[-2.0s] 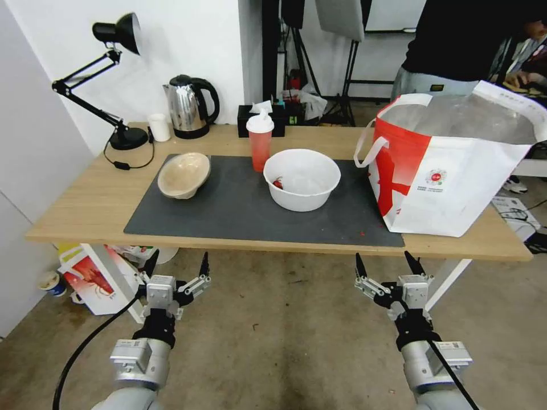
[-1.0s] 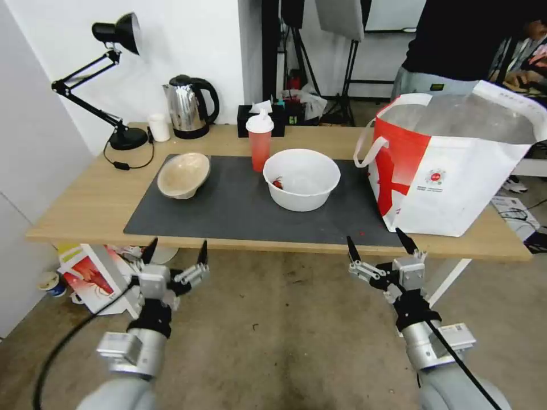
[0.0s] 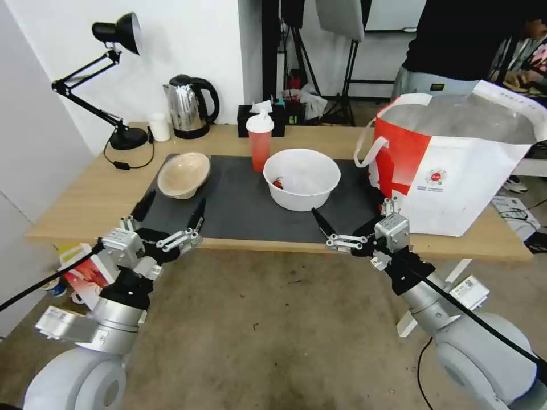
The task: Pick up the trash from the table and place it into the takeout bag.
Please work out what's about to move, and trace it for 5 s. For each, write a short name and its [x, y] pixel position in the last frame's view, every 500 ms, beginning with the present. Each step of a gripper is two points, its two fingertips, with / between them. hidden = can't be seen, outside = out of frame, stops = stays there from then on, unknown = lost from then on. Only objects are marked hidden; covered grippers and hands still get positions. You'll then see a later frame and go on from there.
robot's left gripper: [157, 194]/[204, 201] [169, 212]/[212, 218] [168, 220]/[210, 225] [165, 224]/[207, 228] [163, 229]/[205, 232] [160, 234]/[202, 235] [159, 234]/[202, 235] [159, 234]/[202, 235] [159, 237]/[202, 239] [159, 240]/[202, 242] [159, 243]/[201, 245]
robot's right gripper: [357, 182]/[313, 210] [368, 183]/[323, 207] [384, 214]/[338, 227] [384, 229]/[337, 239] [387, 228]/[339, 237] [389, 238]/[341, 244] [383, 236]/[336, 242] [352, 177]/[307, 207] [343, 131]/[306, 166] [329, 122]/[300, 158] [304, 138]/[281, 168]

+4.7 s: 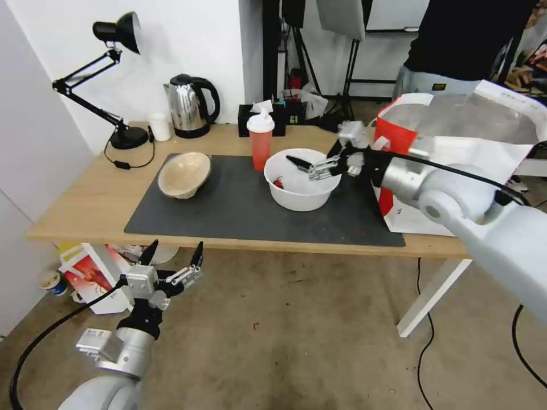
robot's right gripper: [322, 118]/[295, 153] [299, 151]/[277, 178] [300, 168]/[278, 192] [295, 163]/[273, 188] [294, 162]/[273, 186] [291, 165]/[270, 188] [293, 166]/[274, 190] [290, 170]/[271, 194] [291, 175]/[272, 198] [292, 181]/[273, 204] [287, 189]/[273, 206]

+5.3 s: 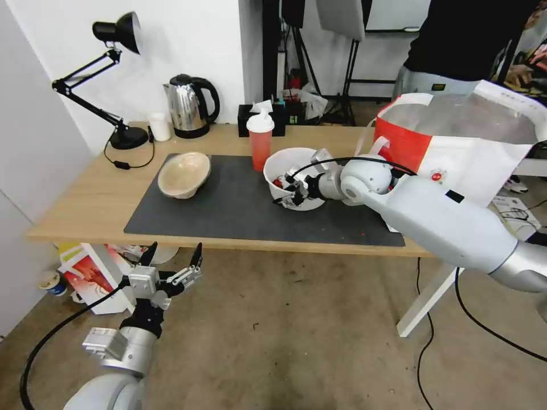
white plastic bowl: [301, 179] [300, 178] [301, 177] [306, 155] [327, 121] [352, 61] [384, 33] [415, 44] [440, 95] [438, 113] [429, 128]
robot's right gripper: [284, 192]/[275, 203] [278, 196]/[278, 196] [276, 191]/[276, 191] [278, 164]/[278, 164] [297, 133]/[296, 133] [316, 66]/[316, 66] [347, 33]/[347, 33] [368, 39]/[367, 39] [390, 65]/[390, 65] [405, 113]/[404, 113] [416, 107]/[400, 114]

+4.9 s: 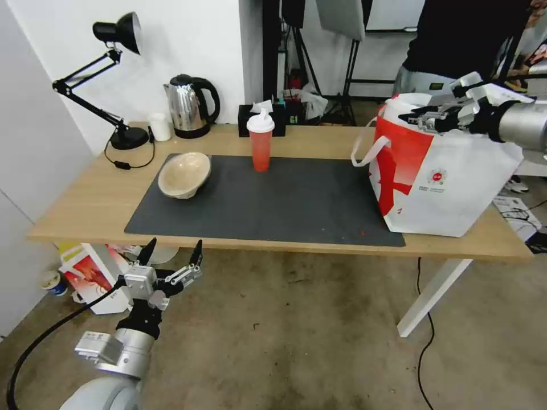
robot's right gripper: [411, 112]/[401, 117] [427, 98]/[397, 111] [434, 32]/[395, 40] [437, 44]/[388, 46] [401, 131]/[351, 136] [390, 215]/[341, 218] [417, 256]/[366, 250] [410, 265]/[360, 259] [401, 260]/[352, 257] [400, 260]/[351, 257] [382, 250]/[336, 251]

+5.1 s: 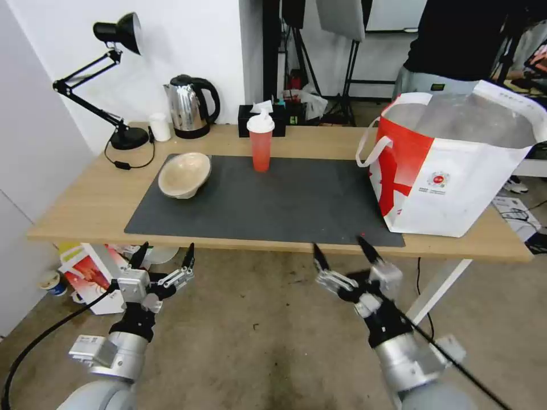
robot's right gripper: [355, 236]/[313, 243] [327, 178]/[291, 194] [308, 144]/[274, 154] [286, 142]/[254, 151] [279, 140]/[248, 149] [276, 138]/[246, 146] [281, 139]/[251, 146] [285, 132]/[256, 136] [283, 136]/[255, 139] [277, 139]/[249, 143] [276, 138]/[249, 141]

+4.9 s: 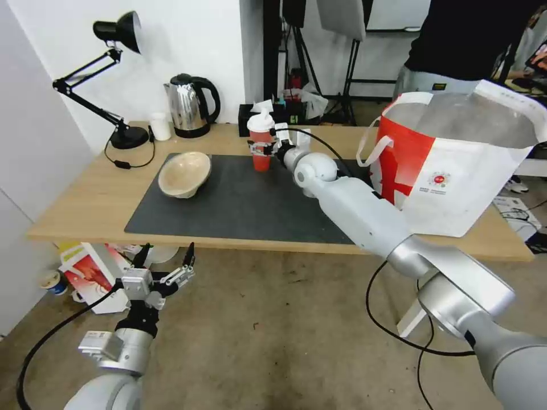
red cup with white lid: [261, 142] [261, 142] [261, 142] [264, 134] [270, 122] [301, 75] [363, 36] [438, 36] [488, 57] [483, 98] [478, 114]
robot's right gripper: [276, 137]/[248, 141] [275, 140]/[248, 143] [272, 141]/[246, 144] [268, 142]/[254, 143] [265, 130]/[261, 131] [287, 80]/[285, 80] [359, 37]/[357, 37] [435, 37]/[432, 37] [479, 50]/[477, 50] [485, 95]/[478, 96] [507, 96]/[471, 101]

